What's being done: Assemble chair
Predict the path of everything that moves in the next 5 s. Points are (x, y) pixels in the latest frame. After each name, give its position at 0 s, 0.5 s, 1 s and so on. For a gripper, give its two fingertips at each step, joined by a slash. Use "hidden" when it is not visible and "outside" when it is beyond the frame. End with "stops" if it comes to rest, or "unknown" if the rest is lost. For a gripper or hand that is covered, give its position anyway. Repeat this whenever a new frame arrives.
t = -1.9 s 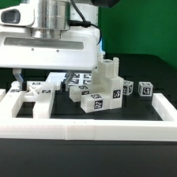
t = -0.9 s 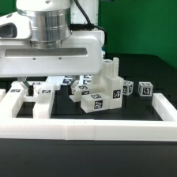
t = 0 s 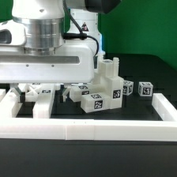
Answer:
white chair back frame: (30, 98) (30, 98) (30, 98) (30, 97) (27, 78) (27, 62) (33, 58) (53, 48) (80, 35) (98, 38) (114, 44)
gripper: (25, 102)/(58, 101) (27, 106)/(59, 106) (27, 111)/(58, 111) (36, 111)/(50, 111) (36, 86)/(50, 85) (40, 66)/(55, 66) (40, 67)/(54, 67) (48, 52)/(60, 53) (67, 38)/(75, 40) (84, 41)/(90, 43) (99, 48)/(107, 50)

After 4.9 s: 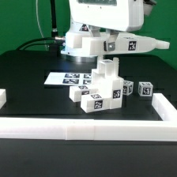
white chair back frame: (114, 43) (115, 47) (115, 50) (114, 50) (115, 50) (116, 50) (114, 47) (116, 49) (117, 50) (117, 50) (115, 50)
gripper: (100, 47)/(107, 49) (100, 52)/(108, 54) (100, 54)/(108, 56) (100, 54)/(108, 57) (101, 54)/(108, 57) (102, 55)/(109, 57) (97, 50)/(103, 53) (97, 52)/(104, 55) (100, 53)/(107, 56) (101, 55)/(107, 57) (100, 55)/(107, 57)

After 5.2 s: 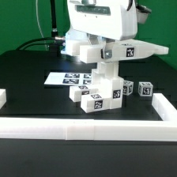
white chair back frame: (113, 51) (113, 51) (113, 50) (114, 50) (116, 51) (115, 51) (113, 51) (112, 50) (113, 50) (116, 50) (115, 54)
gripper: (98, 55)/(105, 57) (98, 55)/(105, 57) (97, 54)/(104, 57) (99, 54)/(106, 57) (101, 55)/(109, 57) (101, 55)/(109, 57) (97, 55)/(105, 57) (97, 55)/(104, 57) (98, 54)/(105, 56) (102, 54)/(110, 57) (101, 59)/(109, 62)

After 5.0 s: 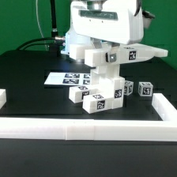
white chair back frame: (115, 54) (112, 63) (110, 65) (109, 67) (108, 68) stops
white chair seat with legs: (100, 87) (98, 87) (97, 87) (96, 87) stops
gripper: (101, 59)/(109, 62) (99, 67)/(106, 70) (96, 73)/(104, 76) (92, 72)/(106, 77) (87, 67)/(106, 74) (90, 51)/(111, 55) (89, 53)/(111, 57) (85, 55)/(113, 56) (82, 54)/(112, 52) (82, 52)/(109, 48) (80, 47)/(103, 42)

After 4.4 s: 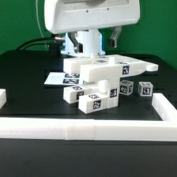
white chair back frame: (108, 68) (108, 68) (108, 68) (109, 69) (111, 69) (113, 70) (117, 72) (123, 75) (128, 78) (133, 79) (133, 80)
white chair seat with legs: (95, 87) (95, 87) (95, 87) (96, 88) (97, 89) (98, 90) (101, 92) (106, 96) (110, 100) (114, 101) (115, 102)
gripper: (82, 52)/(109, 48) (80, 47)/(104, 42) (79, 48)/(103, 43) (73, 56)/(95, 51) (73, 64)/(95, 59) (79, 66)/(103, 61) (80, 66)/(103, 62) (87, 71)/(112, 66) (89, 73)/(115, 69) (98, 72)/(125, 68) (89, 69)/(117, 65)

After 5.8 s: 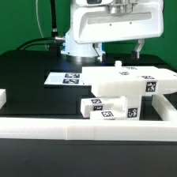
gripper: (105, 61)/(132, 59) (120, 65)/(147, 63) (122, 66)/(149, 64) (130, 72)/(155, 70) (133, 76)/(157, 75) (133, 78)/(157, 76) (136, 80)/(159, 79) (134, 82)/(158, 81) (135, 83)/(158, 82) (138, 82)/(162, 80) (138, 84)/(162, 83)

